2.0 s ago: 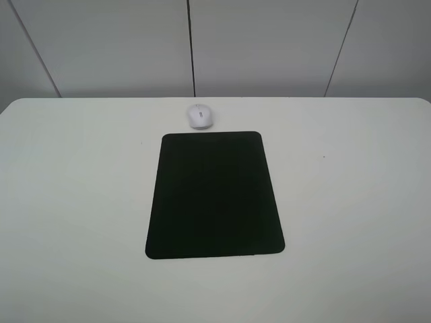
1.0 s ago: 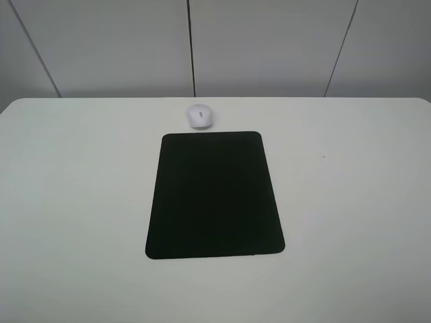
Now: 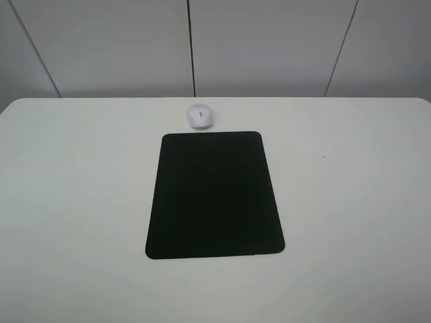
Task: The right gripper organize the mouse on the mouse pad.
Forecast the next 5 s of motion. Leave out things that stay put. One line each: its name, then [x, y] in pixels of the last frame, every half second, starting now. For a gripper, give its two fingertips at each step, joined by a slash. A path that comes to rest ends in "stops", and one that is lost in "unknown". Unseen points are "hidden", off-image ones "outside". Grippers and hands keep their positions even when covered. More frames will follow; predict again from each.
right gripper: outside [412, 97]/[430, 97] [337, 85]/[372, 83] [248, 77]/[294, 74] [211, 90]/[251, 85] [185, 98]/[223, 92] [177, 102]/[213, 97] [180, 112]/[216, 107] [180, 115]/[216, 111] [182, 118]/[217, 114] [188, 120]/[215, 116]

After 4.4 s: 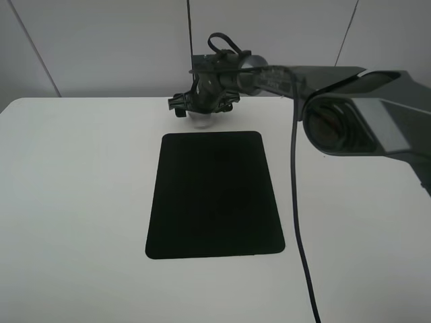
white computer mouse: [200, 116] [201, 116] [202, 116] [204, 110] [208, 108] [213, 113] [218, 119] [223, 126] [222, 143] [221, 158] [219, 163]
right gripper: [181, 117]/[218, 113] [187, 119]/[216, 116] [190, 120]/[215, 117] [191, 114]/[217, 111] [194, 113]/[222, 109] [197, 119]/[227, 114] [202, 125]/[233, 121] [207, 131]/[239, 127] [206, 148]/[239, 144] [205, 163]/[237, 160] [203, 167]/[235, 165]

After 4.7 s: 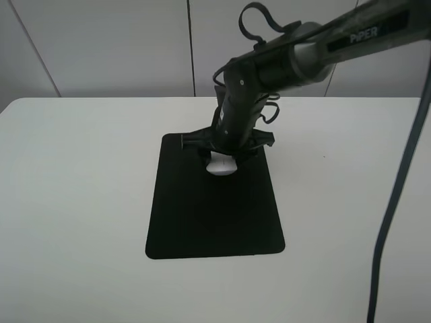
white computer mouse: [222, 162] [218, 164] [214, 165] [212, 168] stops
right gripper: [205, 166]/[238, 164] [202, 168]/[234, 165] [198, 169]/[229, 166] [196, 171]/[227, 169] [193, 173]/[230, 171] [196, 162]/[242, 160] [218, 135]/[260, 134] [308, 124]/[355, 126] [381, 113]/[420, 116] outside outside

